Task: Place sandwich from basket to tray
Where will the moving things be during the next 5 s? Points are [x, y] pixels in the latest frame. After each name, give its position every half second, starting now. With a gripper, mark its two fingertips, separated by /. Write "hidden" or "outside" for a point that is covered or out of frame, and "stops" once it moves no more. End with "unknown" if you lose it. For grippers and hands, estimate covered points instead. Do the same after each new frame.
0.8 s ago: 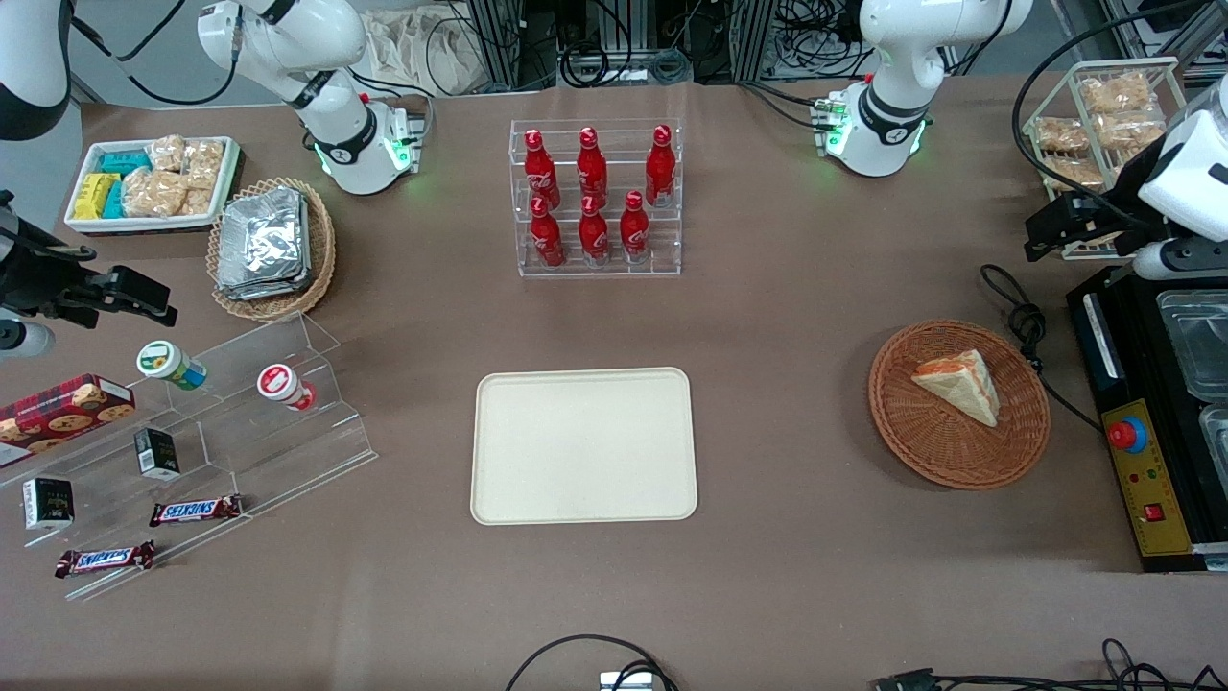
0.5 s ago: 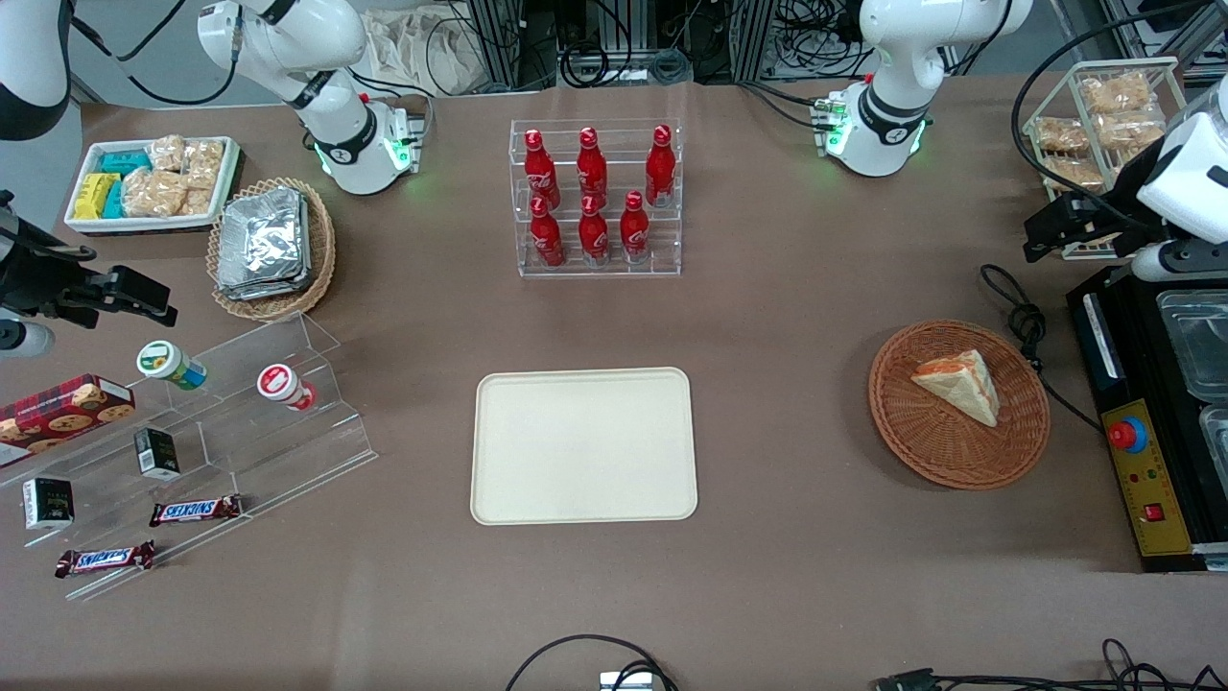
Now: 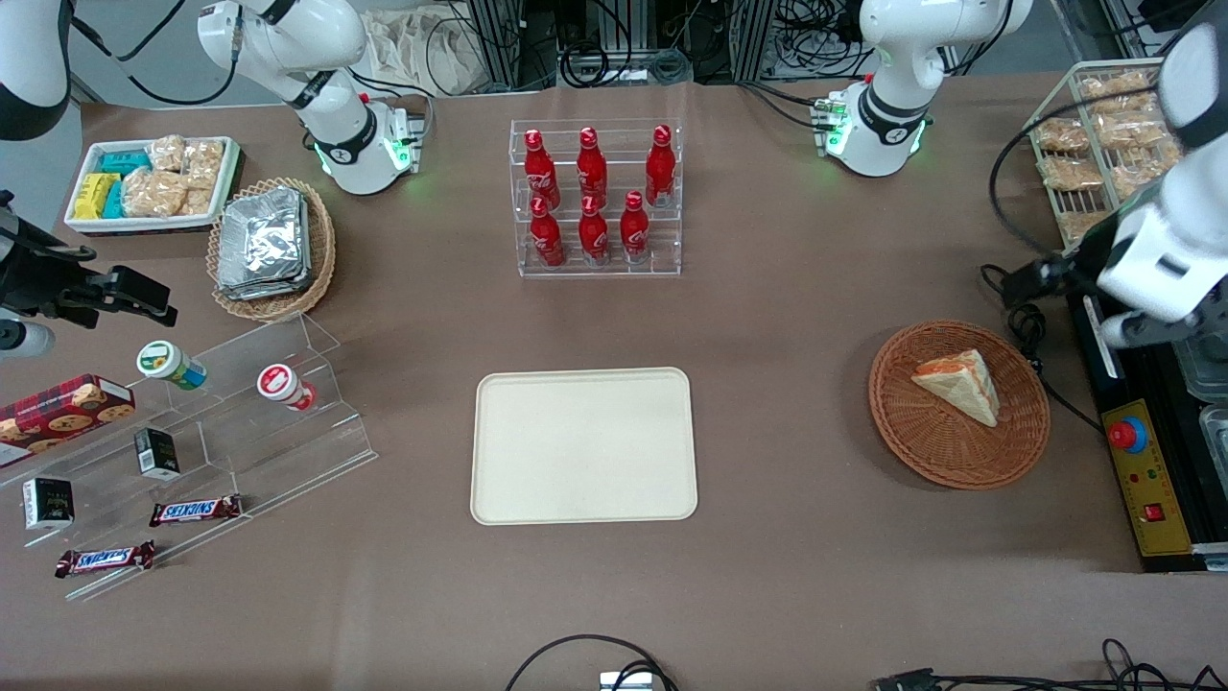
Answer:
triangular sandwich: [961, 386] [961, 386] [961, 386] [961, 386] [961, 386] [961, 386] [961, 386] [961, 392] [948, 396] [935, 399] [922, 403]
gripper: [1008, 301]/[1081, 289] [974, 355]/[1030, 330] [972, 368]/[1015, 335] [978, 376]/[1013, 339] [964, 386]/[991, 346] [950, 393]/[974, 354] [946, 394]/[966, 363] [953, 384]/[961, 375] [974, 373]/[982, 367] [967, 371]/[978, 366] [911, 379]/[926, 377]

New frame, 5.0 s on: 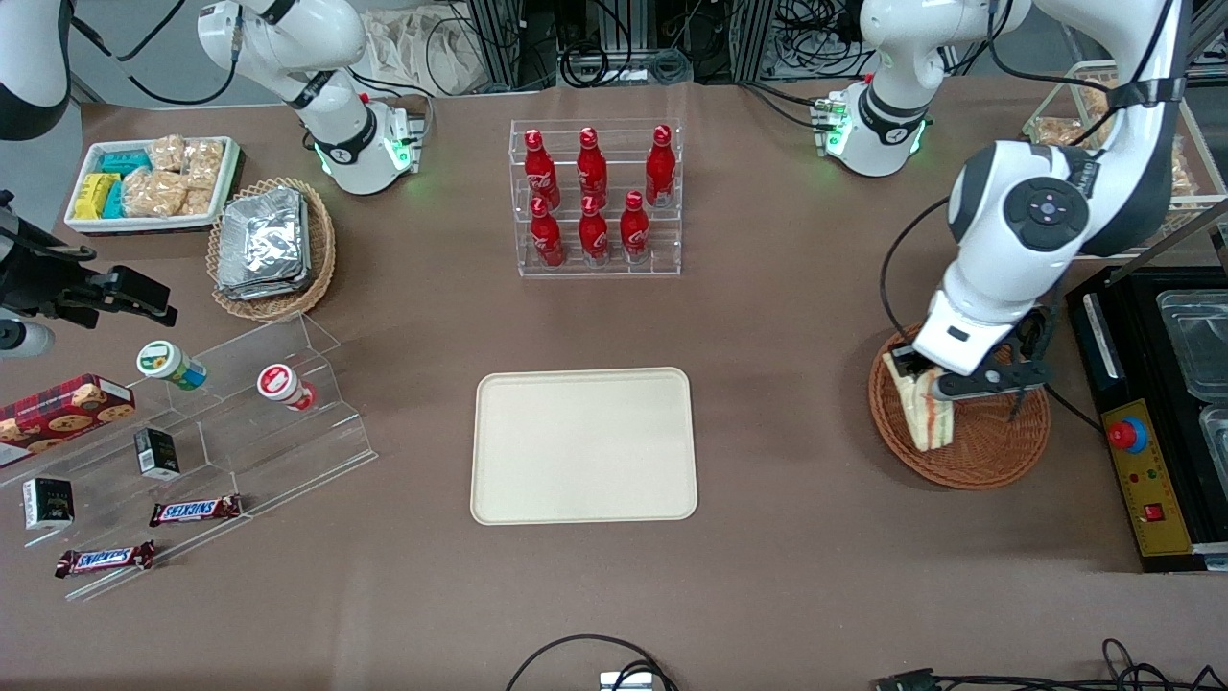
triangular sandwich: [923, 403] [841, 425] [758, 447] [697, 457] [663, 454] [651, 447] stops
gripper: [912, 379]/[927, 377] [828, 382]/[844, 383] [750, 404]/[765, 405] [686, 419]/[700, 420] [657, 426]/[670, 428] [648, 424]/[661, 426] [638, 426]/[668, 428] [634, 445]/[688, 442] [740, 458]/[804, 441] [838, 450]/[906, 429] [911, 418]/[982, 402]

